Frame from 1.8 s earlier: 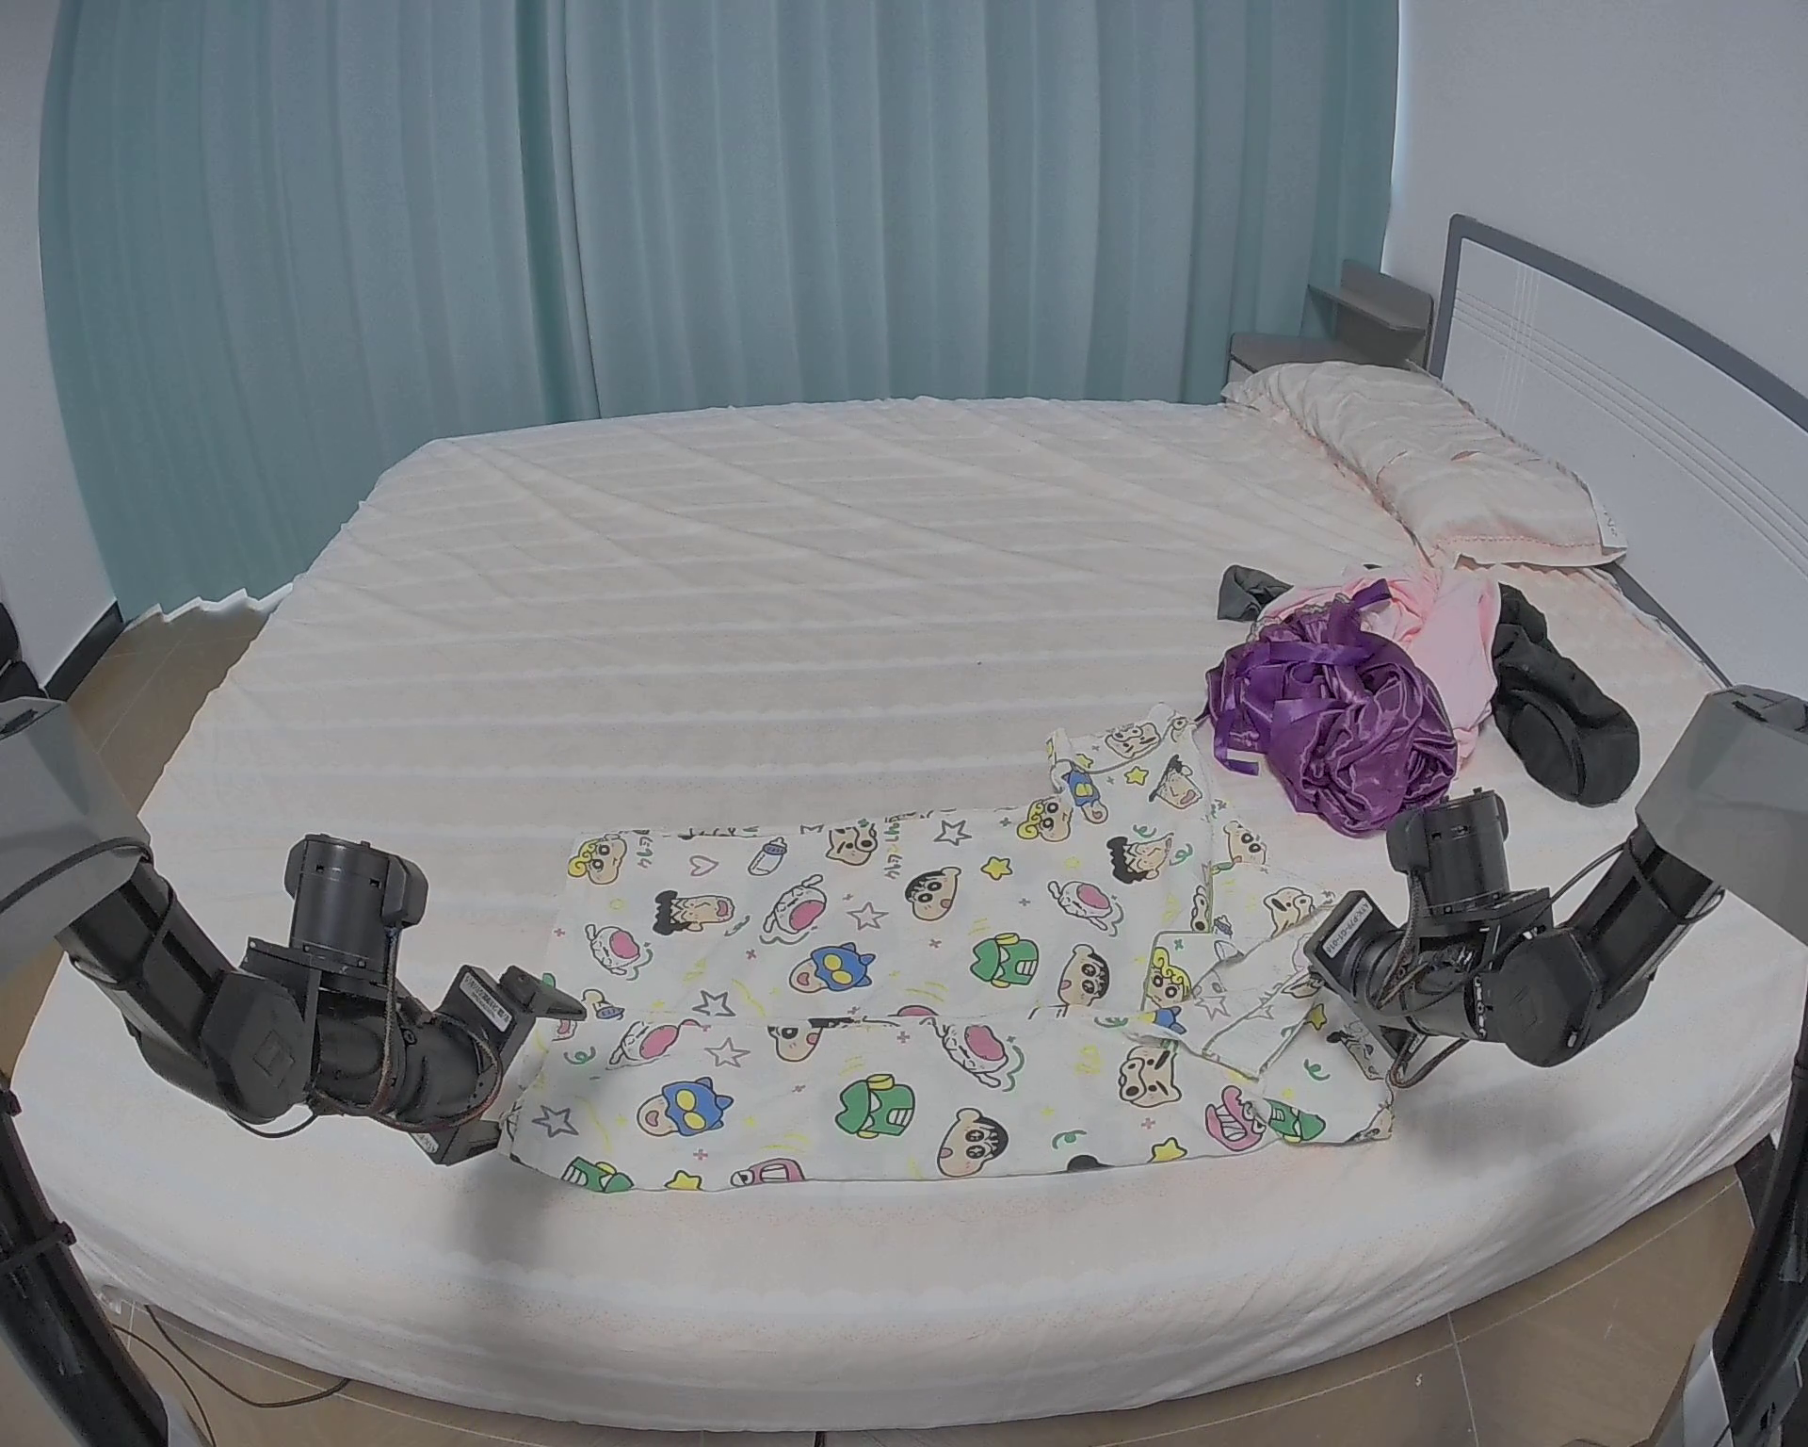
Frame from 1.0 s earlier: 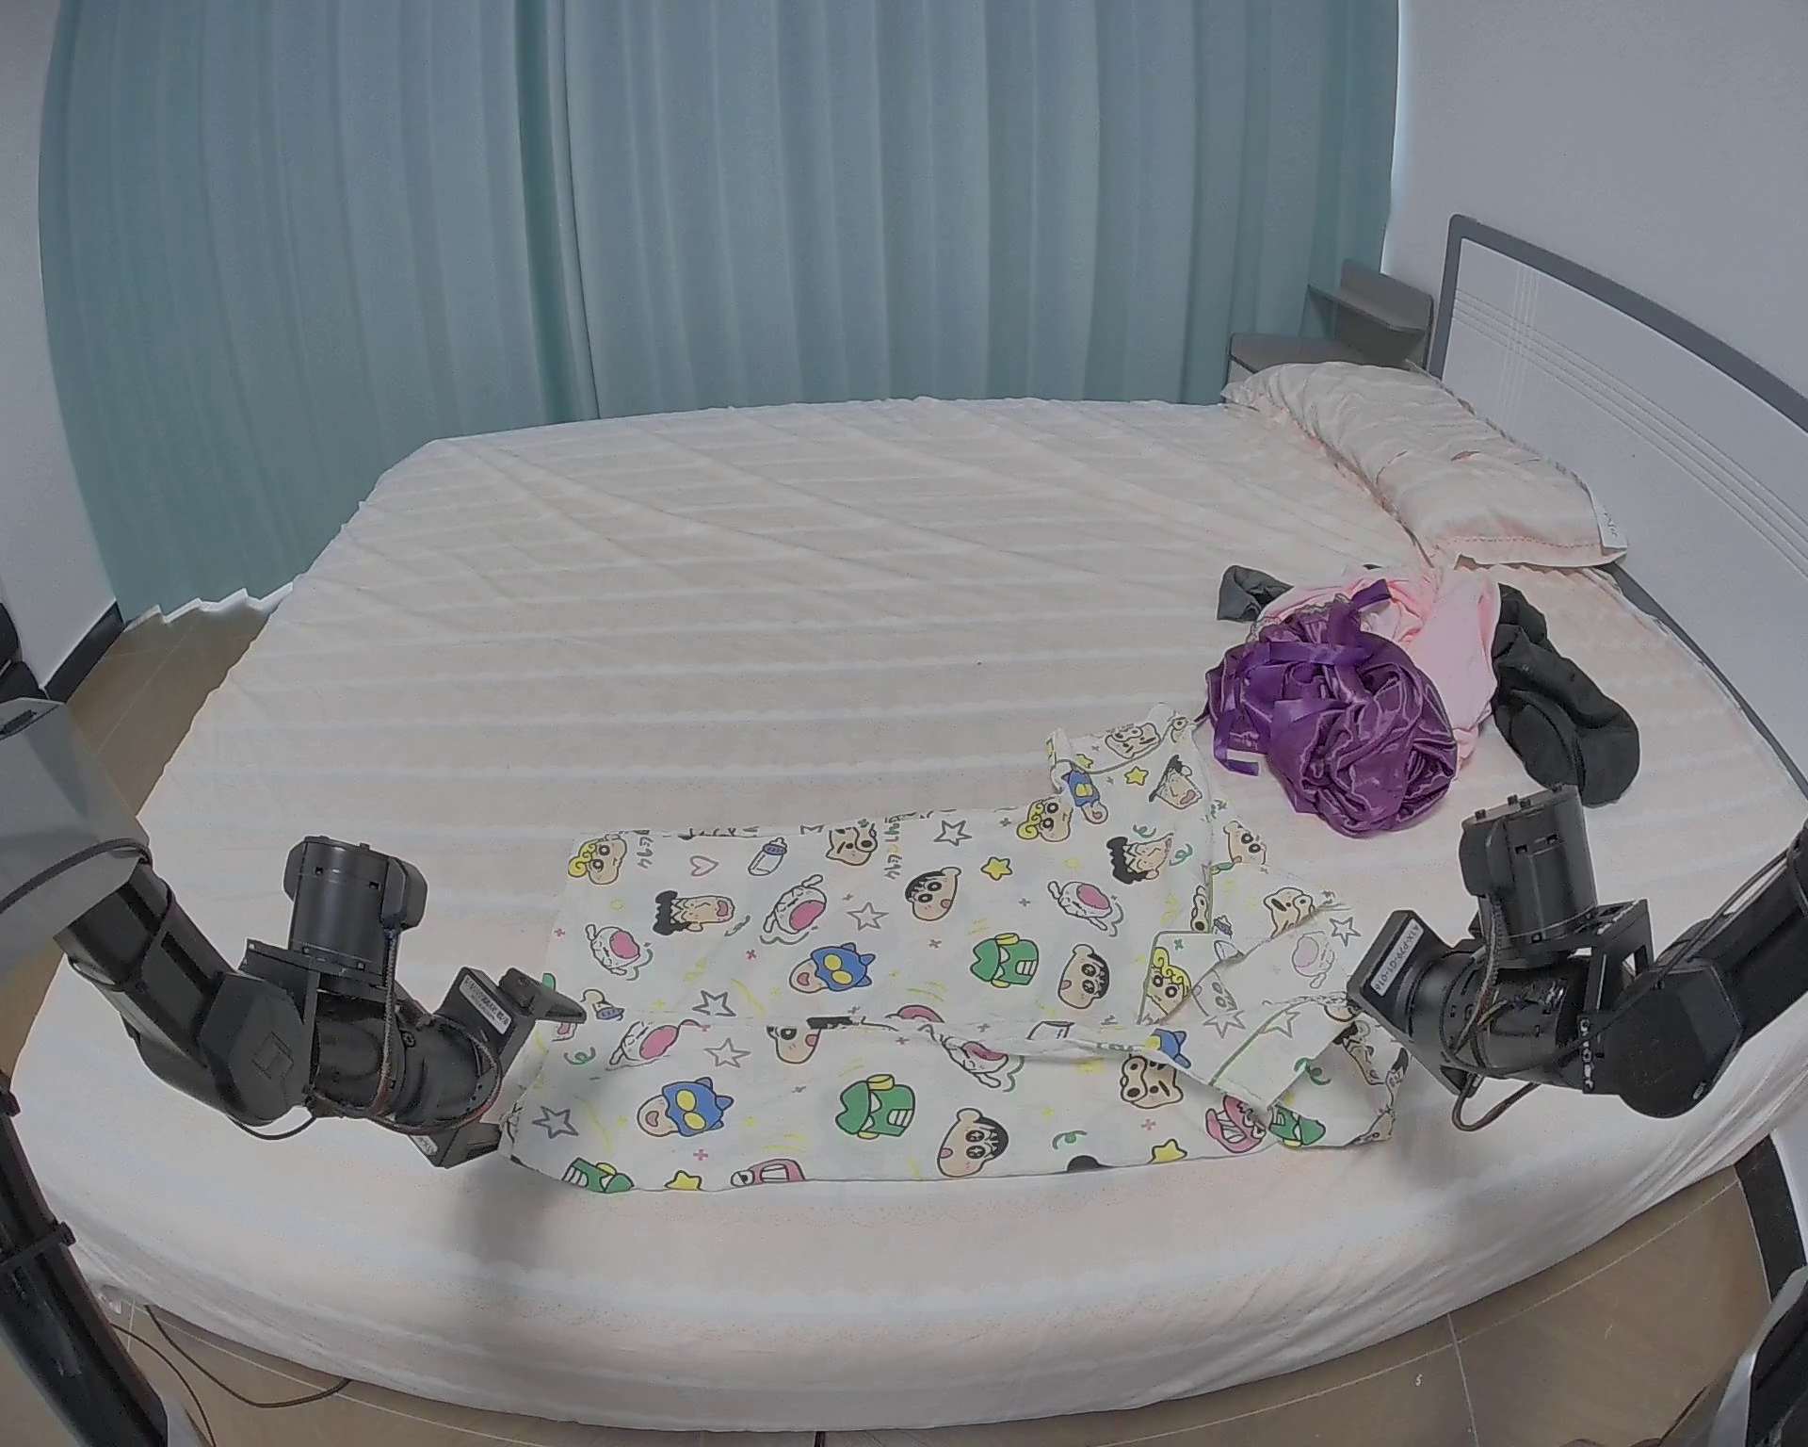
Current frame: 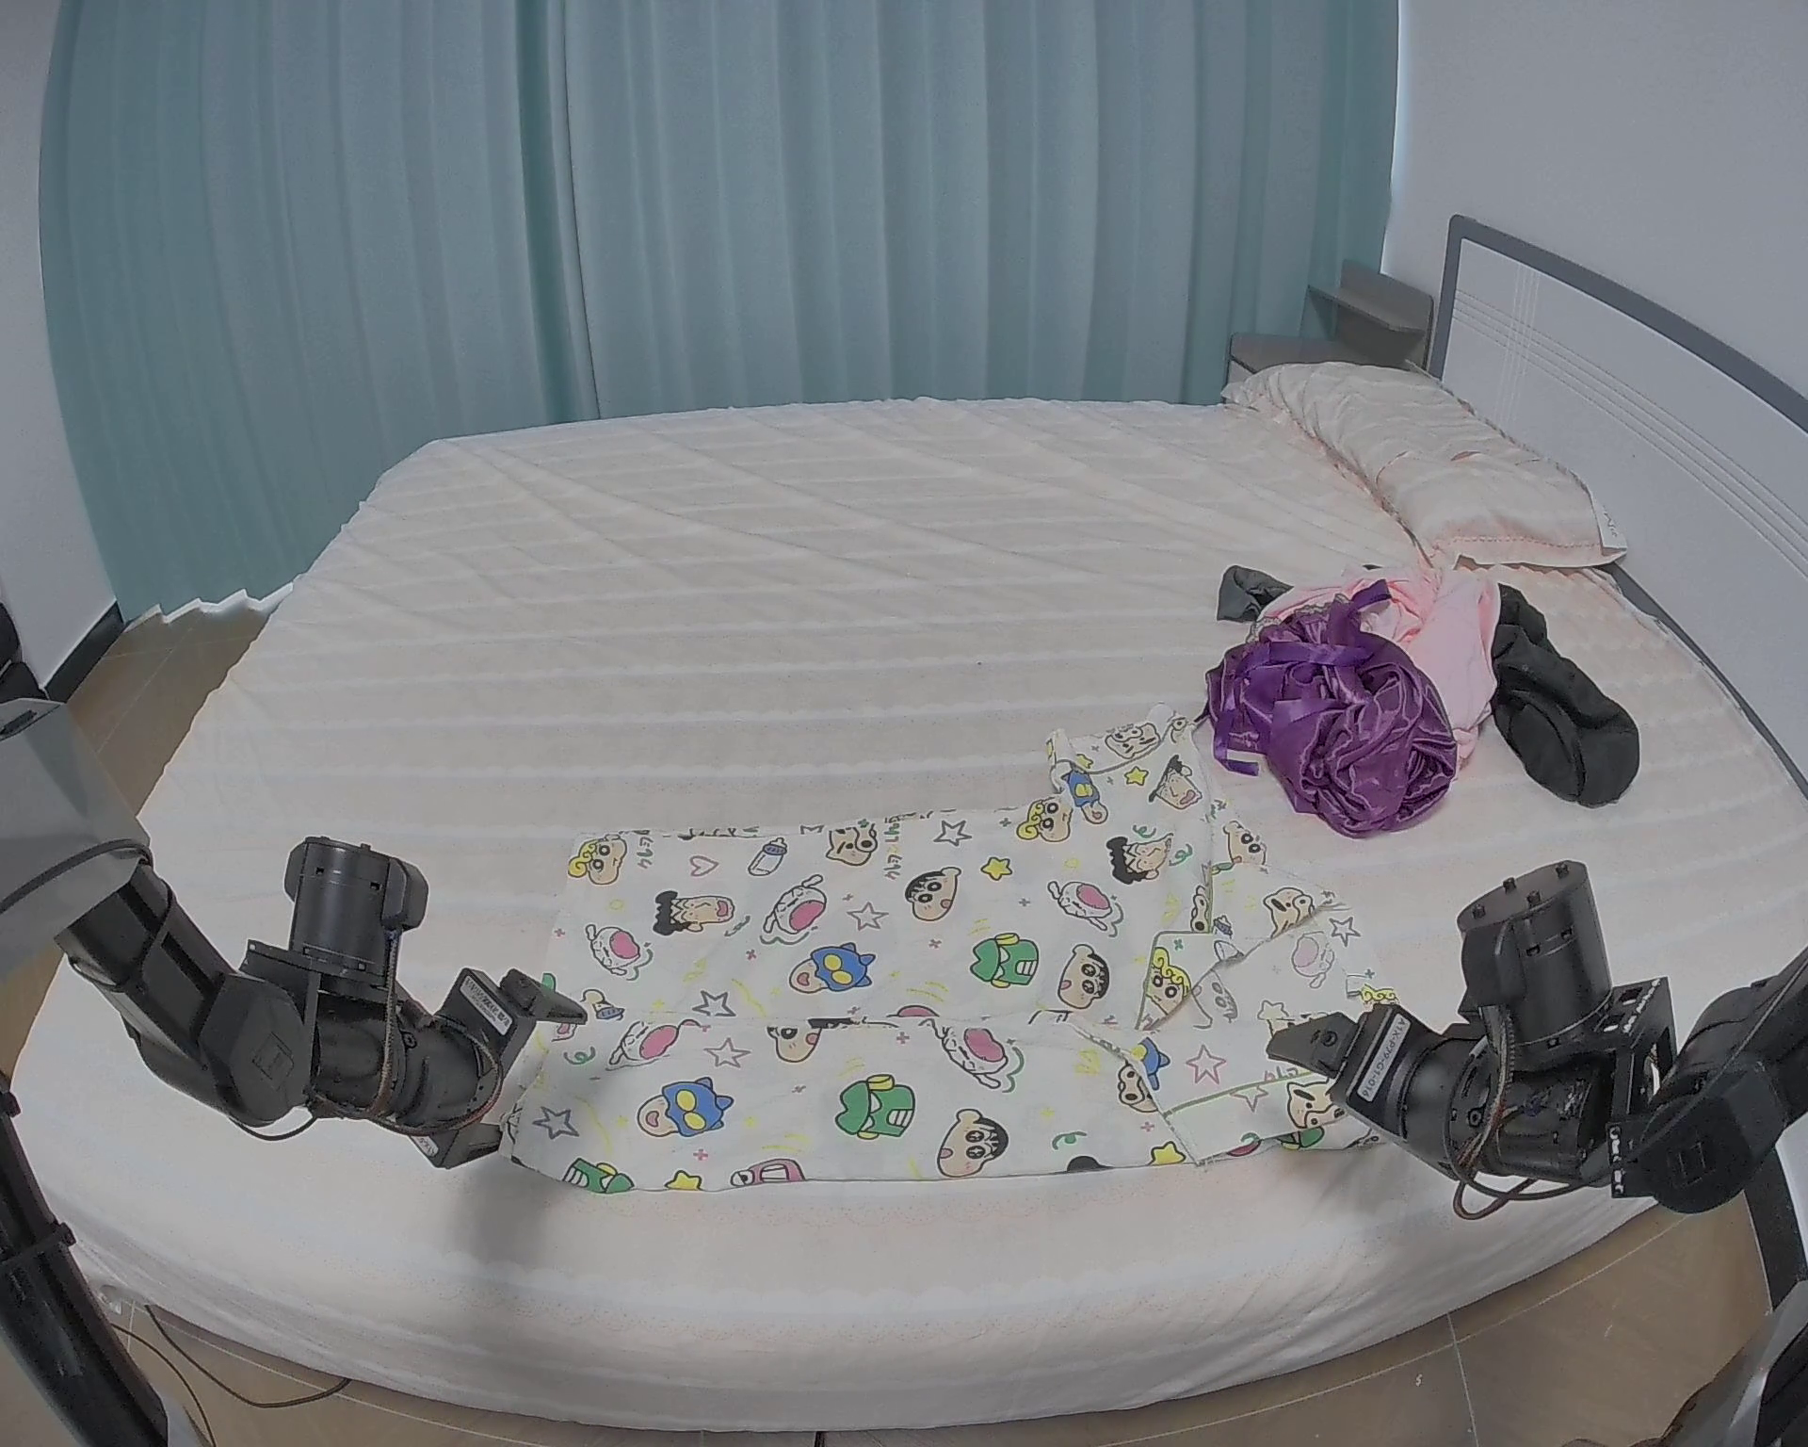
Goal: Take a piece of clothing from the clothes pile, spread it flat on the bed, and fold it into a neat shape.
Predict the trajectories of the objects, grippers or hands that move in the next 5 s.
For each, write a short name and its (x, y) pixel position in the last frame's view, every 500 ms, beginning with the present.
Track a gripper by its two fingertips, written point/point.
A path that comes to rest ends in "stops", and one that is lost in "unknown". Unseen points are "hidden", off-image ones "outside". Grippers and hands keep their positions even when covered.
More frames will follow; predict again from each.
robot's right gripper: (1279, 1044)/(1387, 1116) (1147, 994)/(1261, 1068) (1016, 1012)/(1135, 1077) (1014, 958)/(1124, 1027) (1038, 998)/(1156, 1061) (1189, 1023)/(1295, 1106) (1310, 1033)/(1396, 1127) (1319, 1009)/(1397, 1106) (1359, 1063)/(1365, 1070) (1370, 1063)/(1375, 1068) (1394, 1099)/(1399, 1104)

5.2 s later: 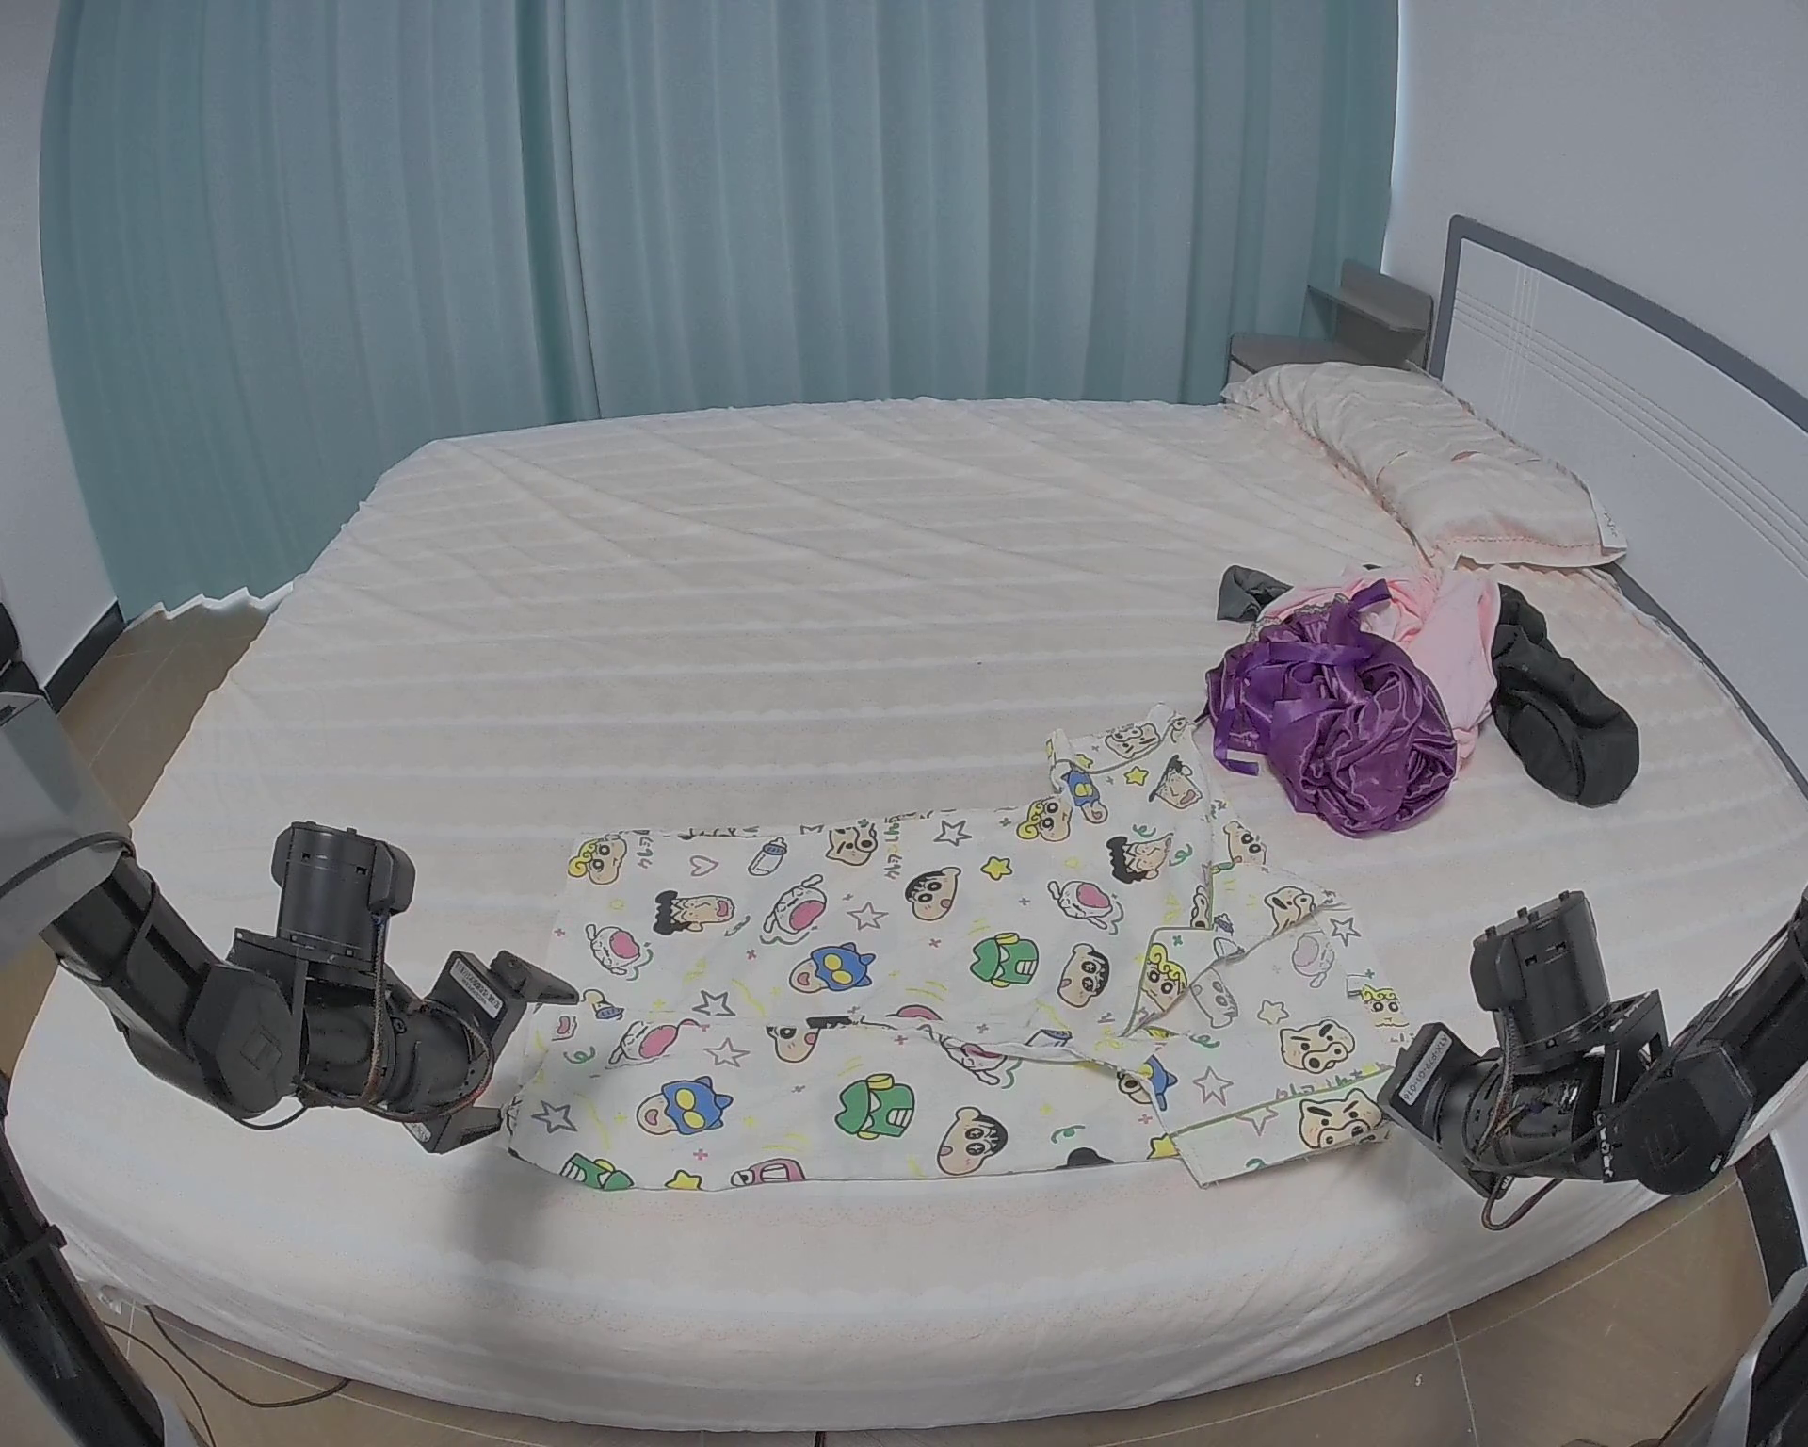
robot's left gripper: (507, 1115)/(572, 999) (507, 1115)/(572, 999) (487, 1096)/(548, 978) (478, 1090)/(537, 972) (479, 1092)/(538, 974) (474, 1120)/(554, 1025) (490, 1111)/(579, 1041) (504, 1140)/(586, 1113) (522, 1170)/(529, 1168) (488, 1193)/(572, 1175) (432, 1126)/(537, 1085)
robot's right gripper: (1392, 1106)/(1397, 1111) (1326, 1073)/(1415, 1147) (1120, 1032)/(1232, 1107) (1008, 1015)/(1120, 1087) (1024, 945)/(1128, 1022) (1026, 961)/(1142, 1026) (1125, 959)/(1241, 1025) (1173, 971)/(1286, 1038) (1202, 977)/(1312, 1044) (1241, 998)/(1353, 1055) (1258, 985)/(1364, 1046)

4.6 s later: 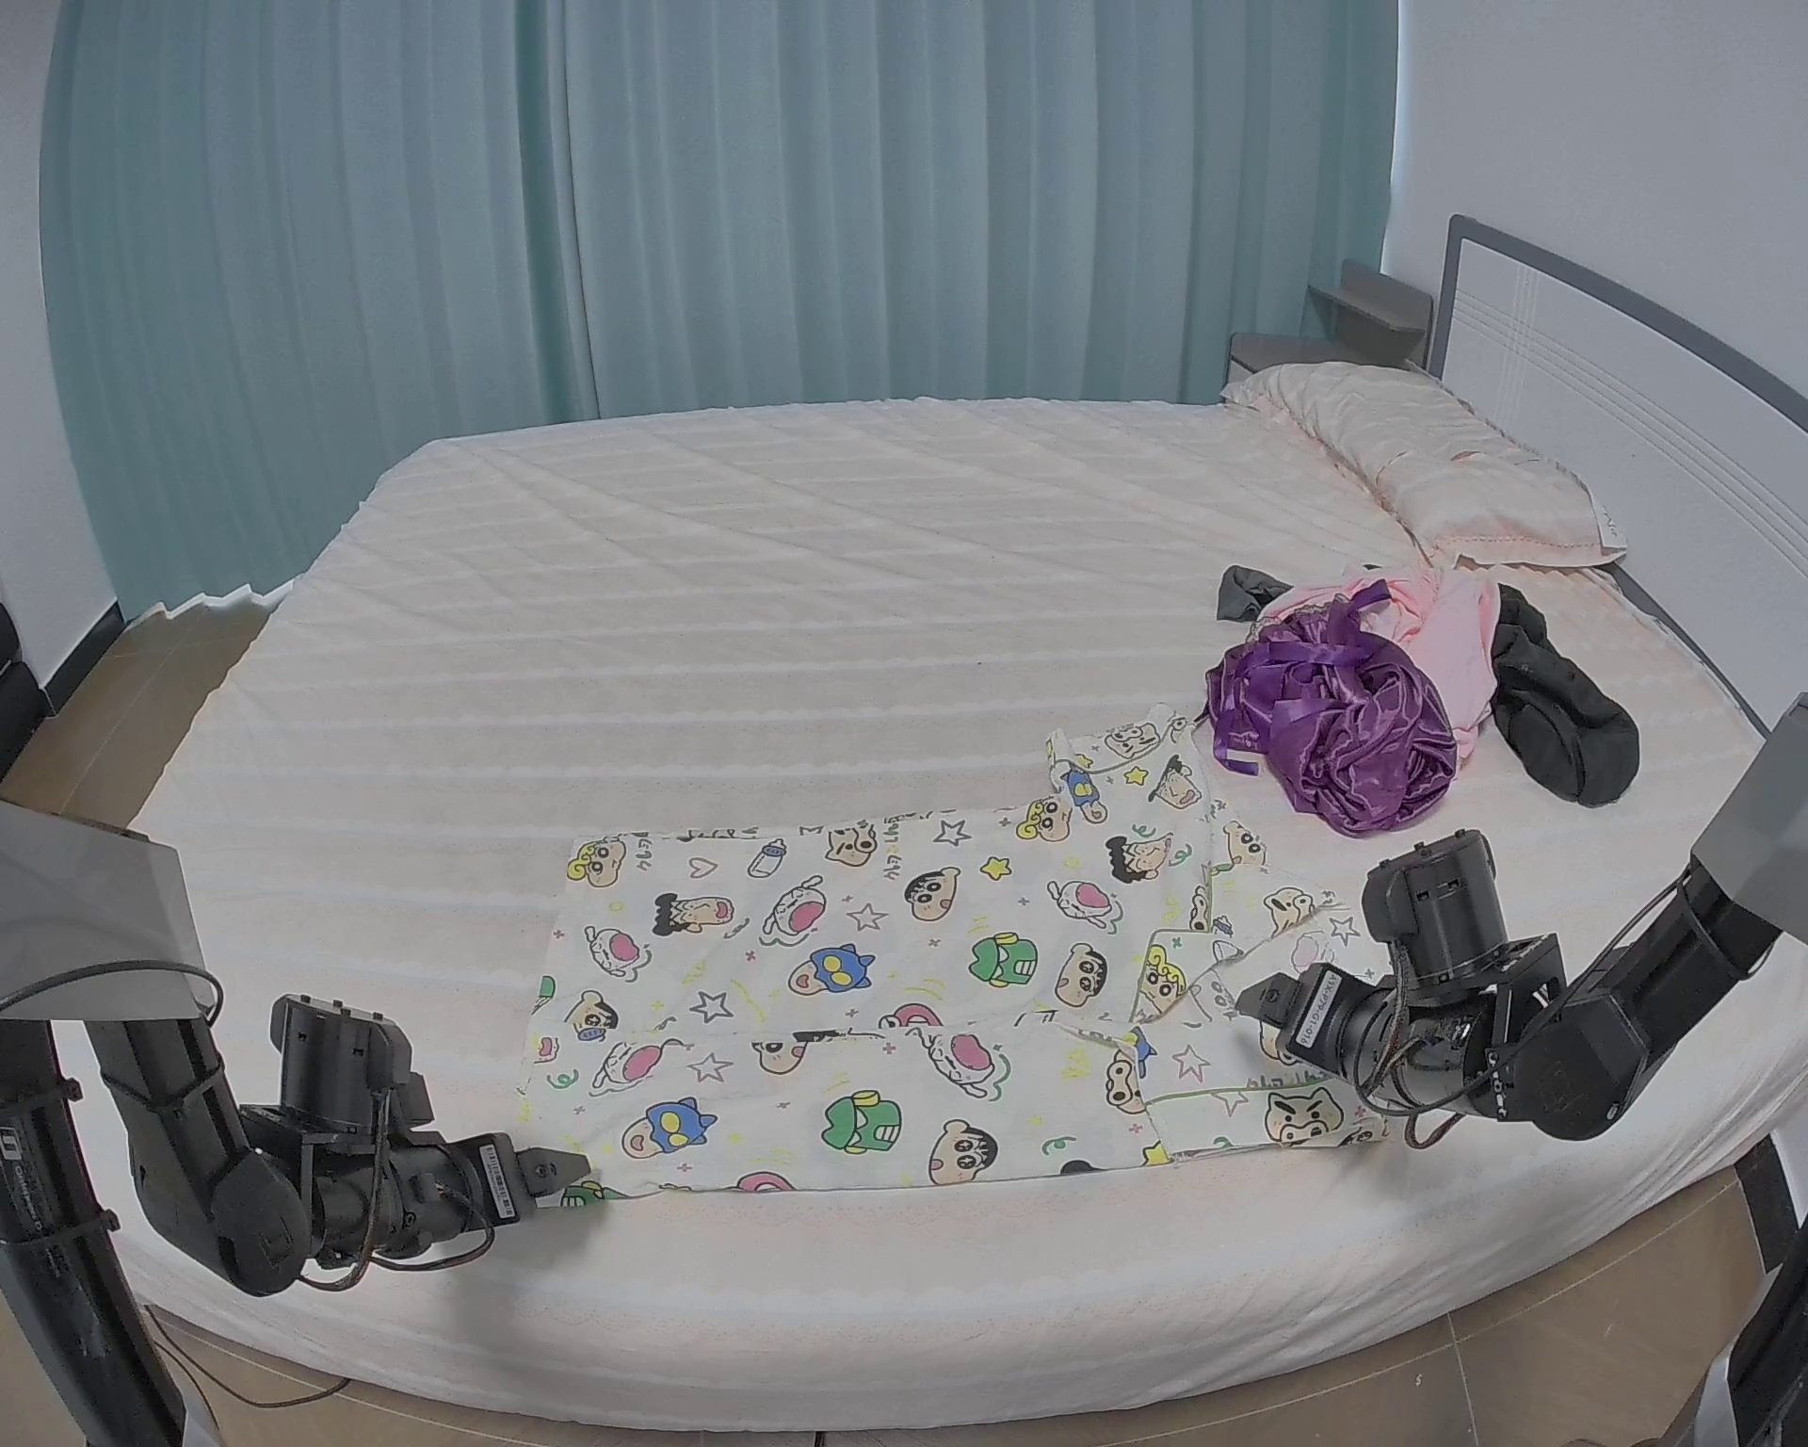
robot's left gripper: (473, 1191)/(580, 1167) (434, 1115)/(537, 1070) (449, 1108)/(551, 1059) (493, 1093)/(585, 1031) (526, 1080)/(618, 1024) (511, 1084)/(603, 1042) (555, 1084)/(561, 1081) (555, 1086)/(561, 1083) (508, 1103)/(607, 1058) (494, 1092)/(590, 1043) (488, 1083)/(585, 1032)
robot's right gripper: (1247, 1001)/(1359, 1057) (1266, 984)/(1371, 1045) (1296, 1000)/(1396, 1011) (1290, 1022)/(1369, 1024) (1280, 1036)/(1354, 1039) (1275, 1045)/(1346, 1048) (1310, 1029)/(1315, 1029) (1303, 1002)/(1308, 1002) (1280, 992)/(1361, 1004) (1266, 920)/(1353, 952) (1253, 946)/(1331, 1008)

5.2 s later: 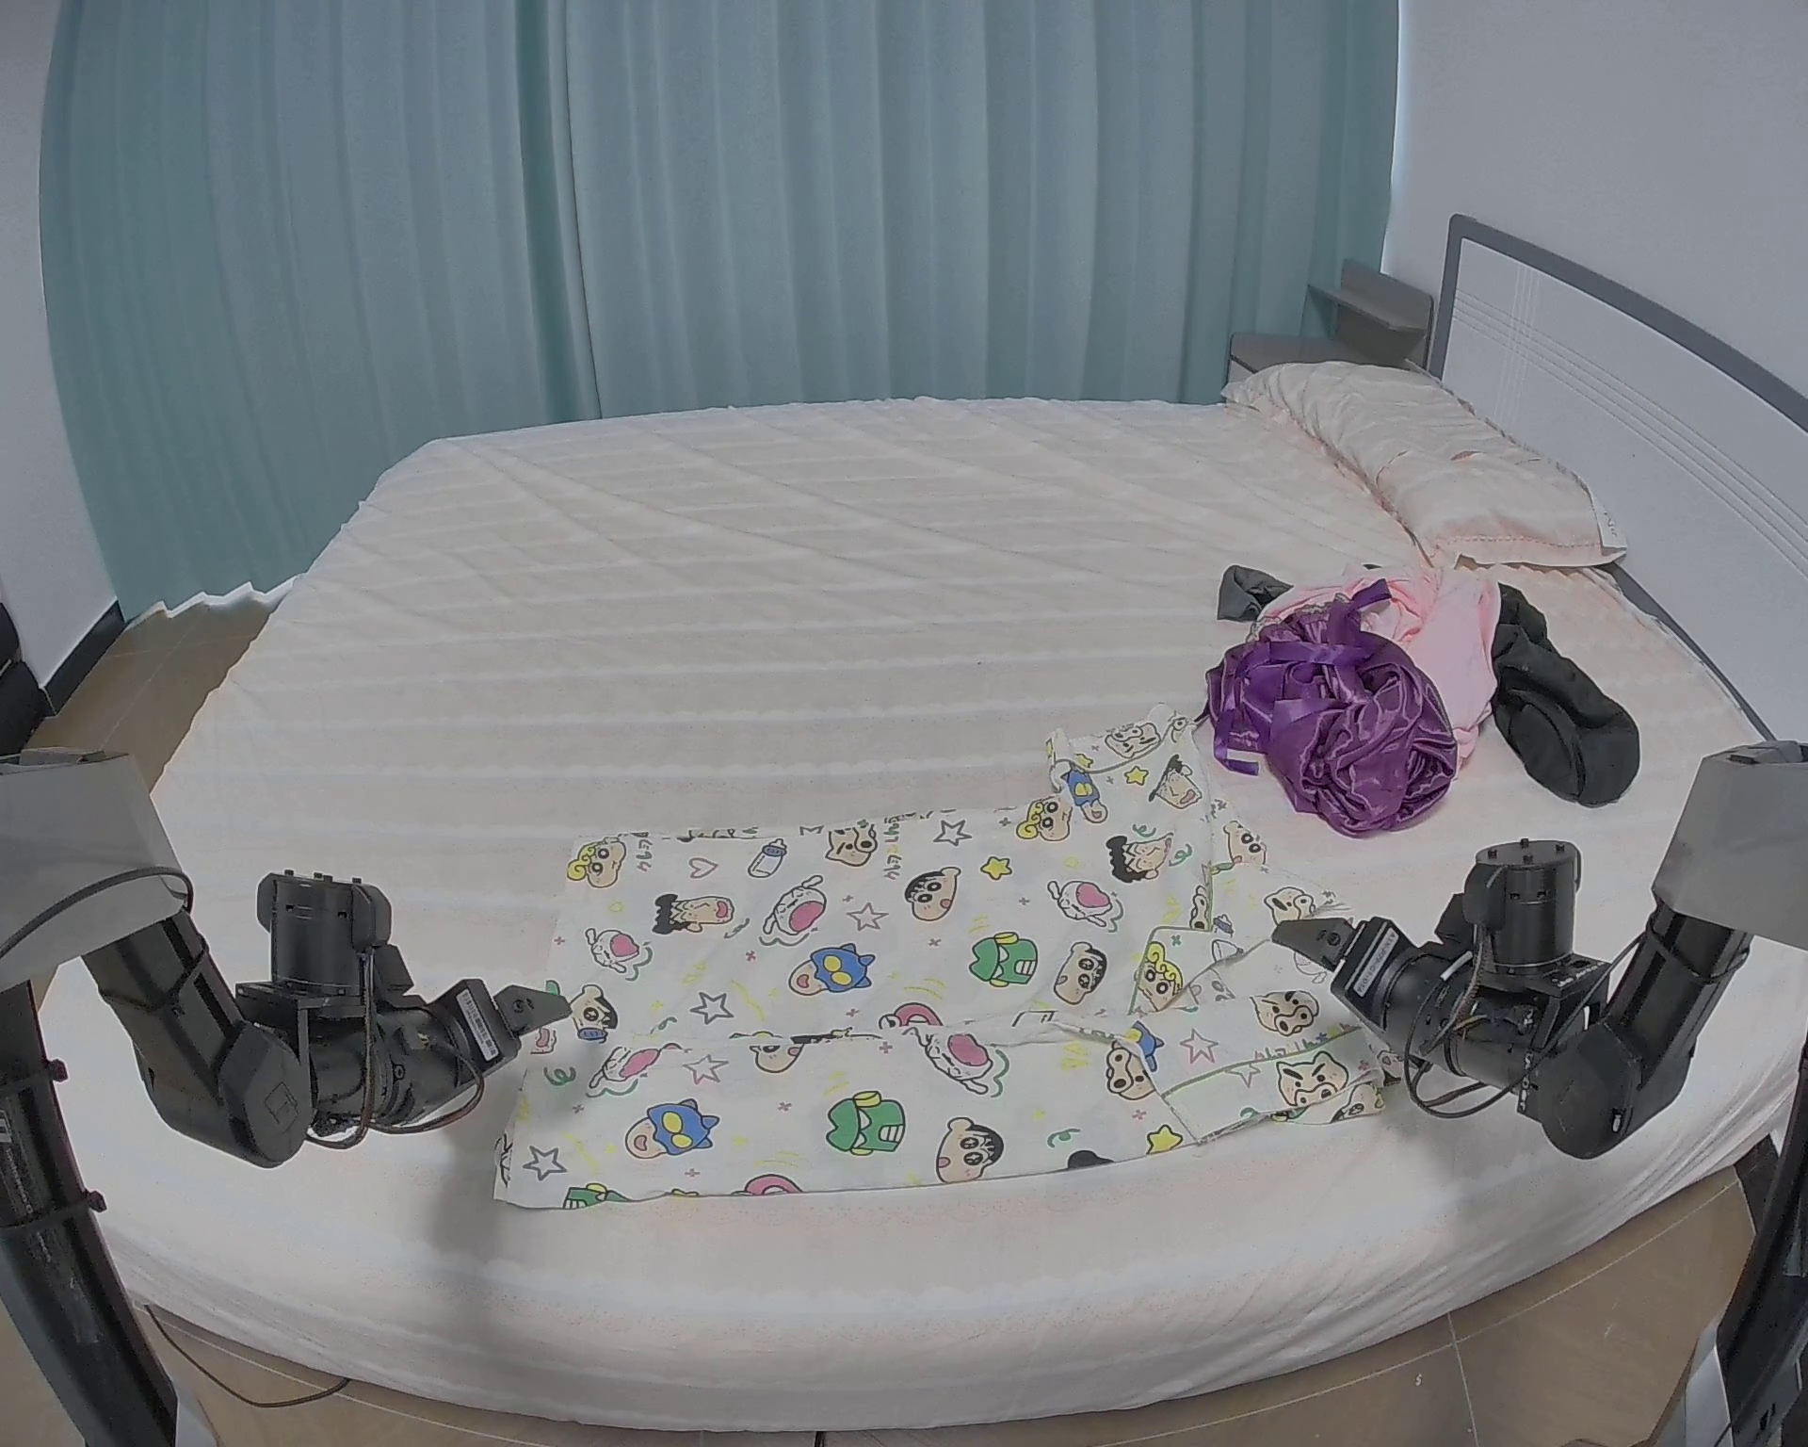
white cartoon-print shirt: (952, 995) (956, 1057) (941, 1094) (914, 1097) stops
robot's left gripper: (475, 1073)/(567, 1012) (472, 1058)/(562, 995) (484, 1054)/(577, 990) (457, 1024)/(550, 958) (458, 939)/(552, 889) (485, 961)/(575, 922) (523, 954)/(558, 939) (506, 919)/(510, 916) (479, 895)/(484, 892) stops
robot's right gripper: (1280, 931)/(1355, 1002) (1319, 908)/(1388, 987) (1325, 899)/(1394, 978) (1322, 904)/(1392, 983) (1306, 927)/(1378, 1003) (1290, 949)/(1365, 1022) (1284, 945)/(1362, 1014) (1230, 867)/(1320, 918) (1196, 829)/(1290, 860) (1124, 825)/(1222, 840) (1088, 832)/(1187, 844)

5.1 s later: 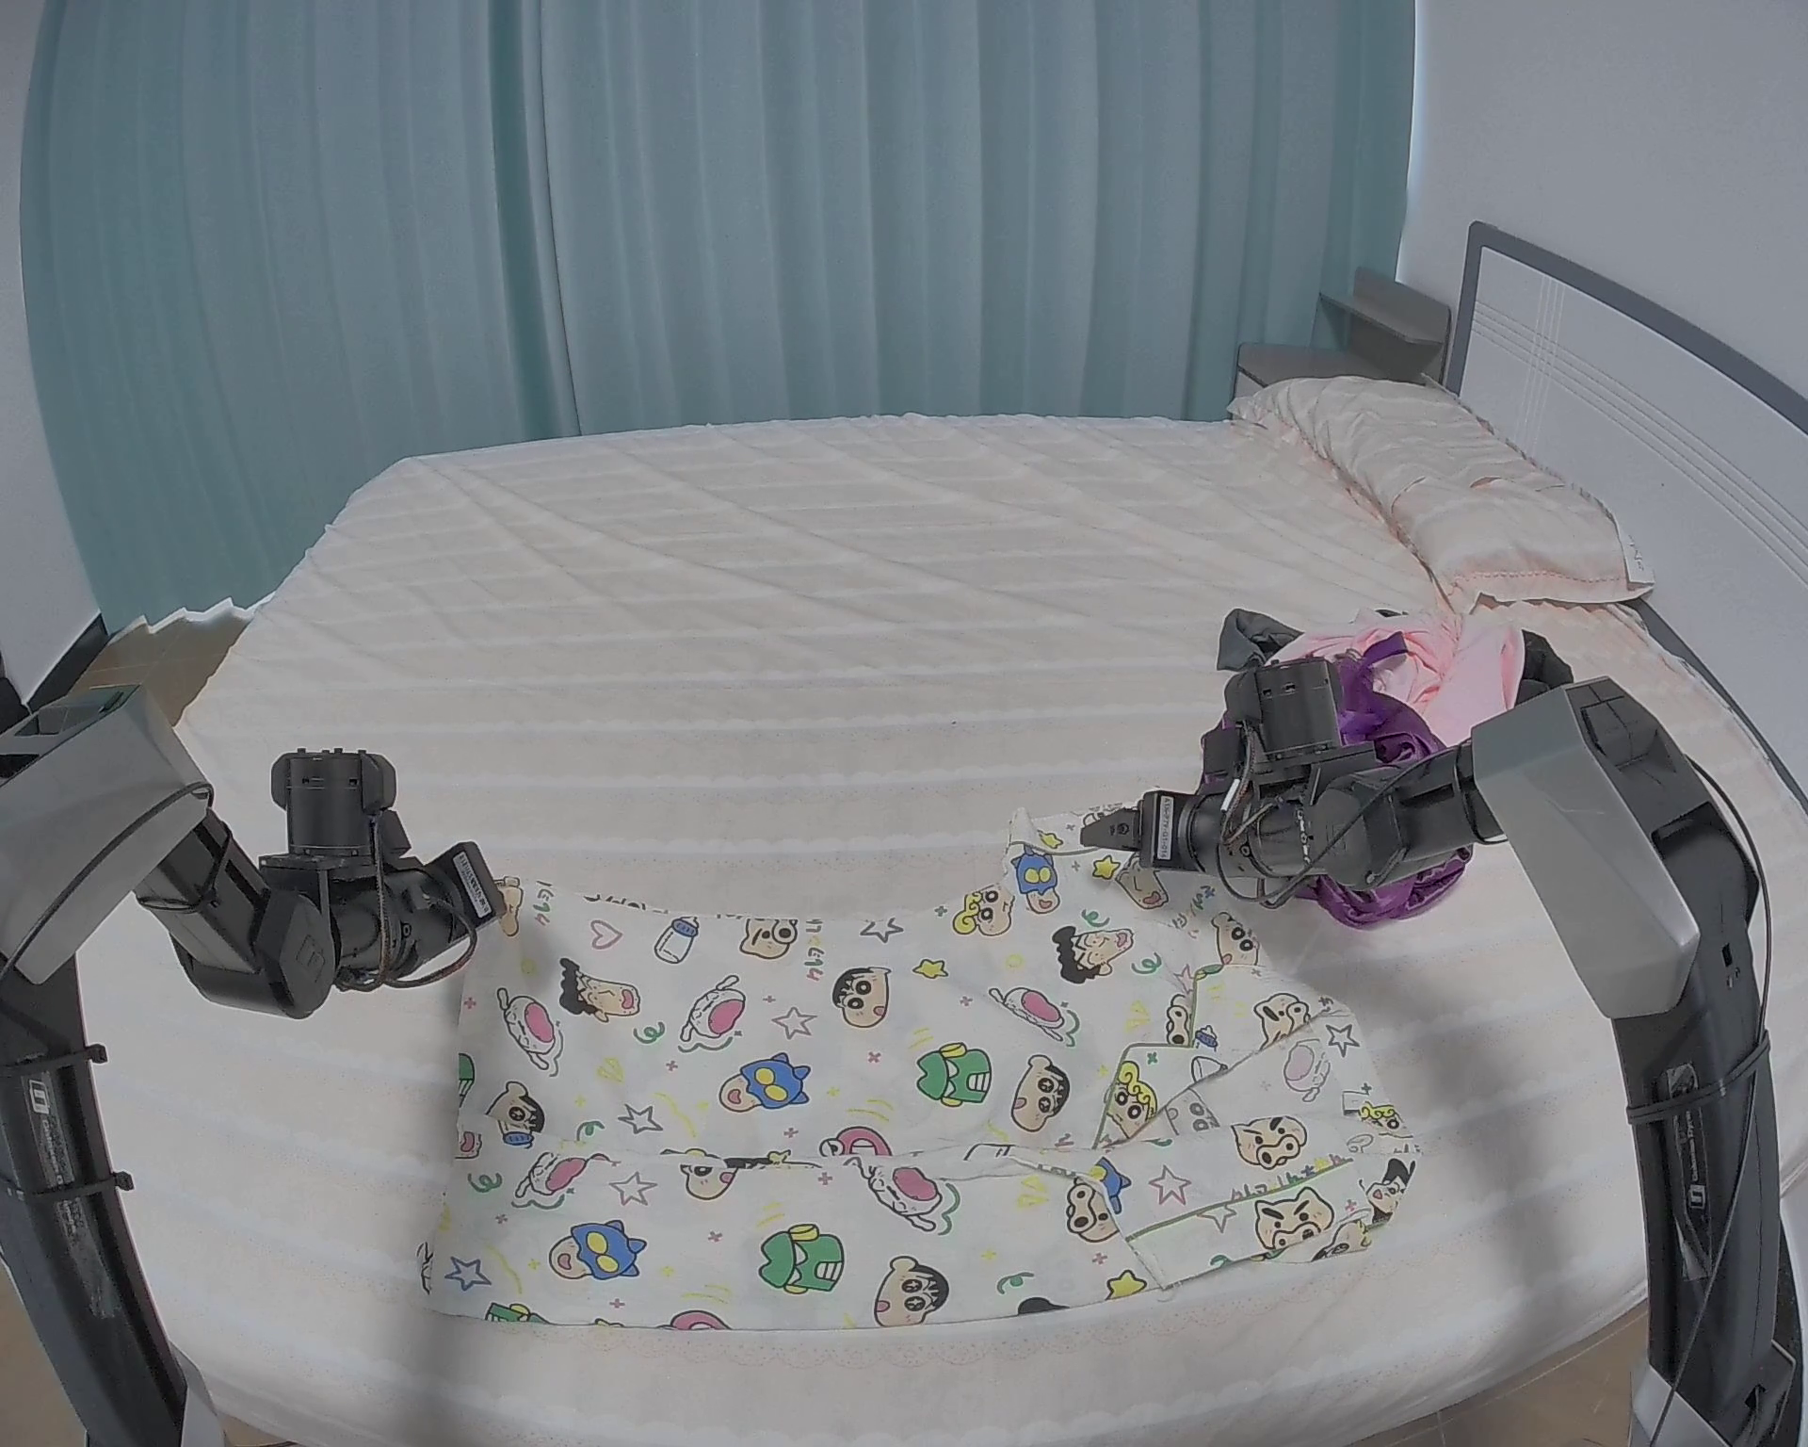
white cartoon-print shirt: (904, 1097) (904, 1097) (898, 1082) (893, 1068) (892, 1064) (897, 1080) (901, 1102) (910, 1136) (915, 1153) stops
robot's left gripper: (489, 902)/(494, 899) (489, 901)/(494, 898) (484, 869)/(489, 866) (460, 845)/(465, 842) (458, 856)/(463, 853) (454, 891)/(459, 888) (443, 926)/(449, 924) (440, 995)/(446, 994) (445, 1061)/(451, 1061) (441, 1124)/(482, 1125) (381, 1116)/(483, 1101)
robot's right gripper: (1088, 835)/(1187, 847) (1152, 845)/(1157, 845) (1192, 834)/(1197, 835) (1211, 813)/(1216, 814) (1210, 800)/(1216, 801) (1220, 821)/(1226, 822) (1243, 867)/(1249, 868) (1267, 971)/(1273, 971) (1265, 1057)/(1270, 1056) (1246, 1089)/(1285, 1087) (1228, 1057)/(1326, 1081)

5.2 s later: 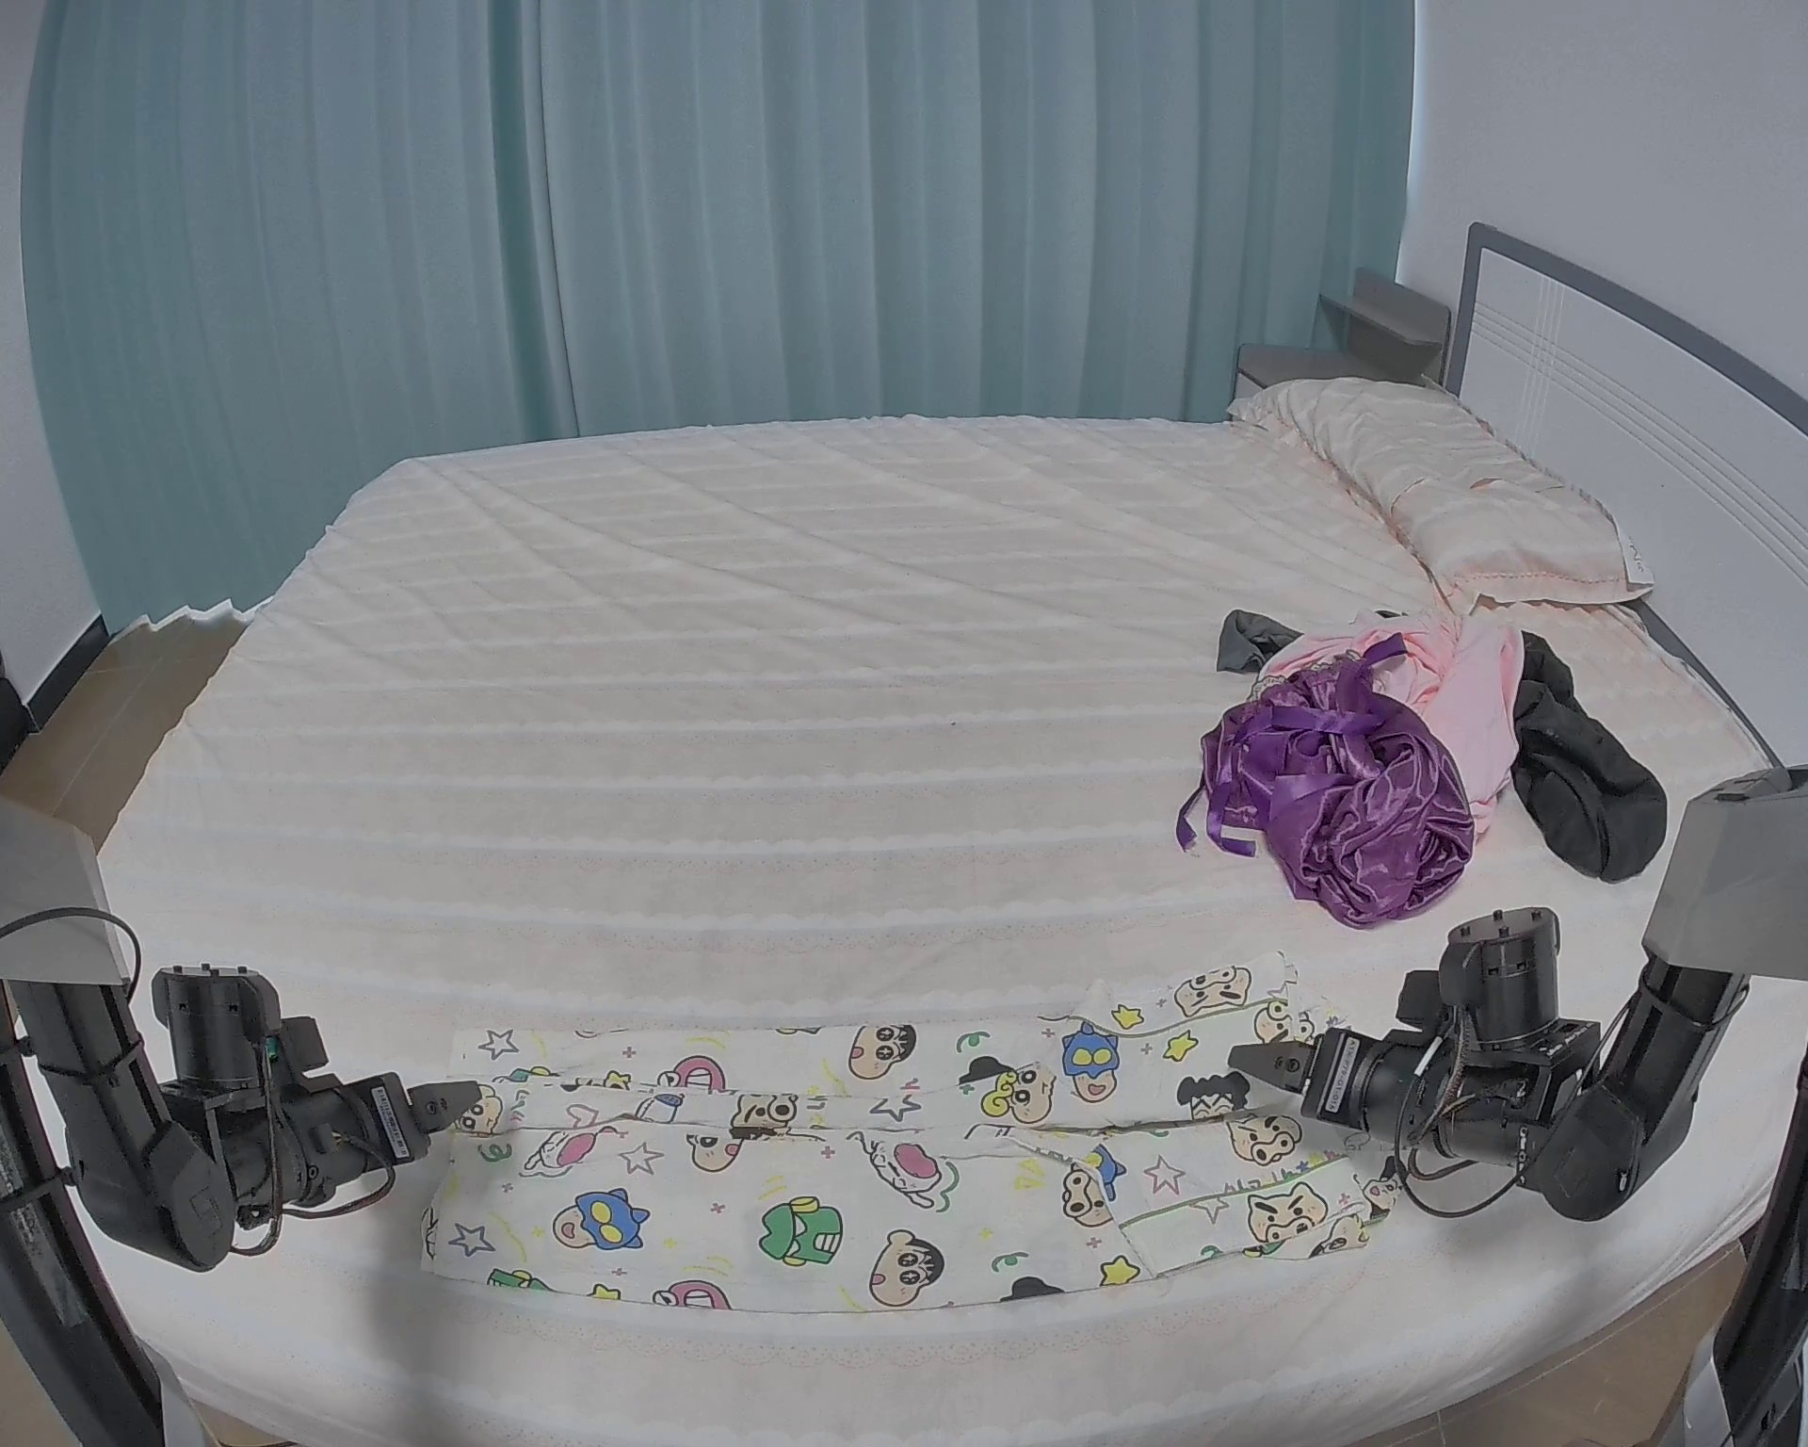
robot's left gripper: (375, 1116)/(473, 1091) (382, 1120)/(471, 1076) (384, 1129)/(473, 1085) (385, 1131)/(474, 1088) (386, 1137)/(475, 1094) (391, 1136)/(481, 1094) (396, 1136)/(486, 1094) (388, 1063)/(477, 1015) (430, 1048)/(513, 982) (443, 1094)/(534, 1044) (455, 1099)/(547, 1054)
robot's right gripper: (1237, 1054)/(1334, 1083) (1237, 1038)/(1297, 1067) (1289, 1077)/(1293, 1079) (1273, 1045)/(1352, 1089) (1250, 963)/(1332, 1009) (1149, 962)/(1234, 1005) (1188, 957)/(1259, 1015) (1241, 956)/(1310, 1018) (1236, 988)/(1310, 1047) (1230, 999)/(1305, 1057) (1229, 1002)/(1304, 1060)

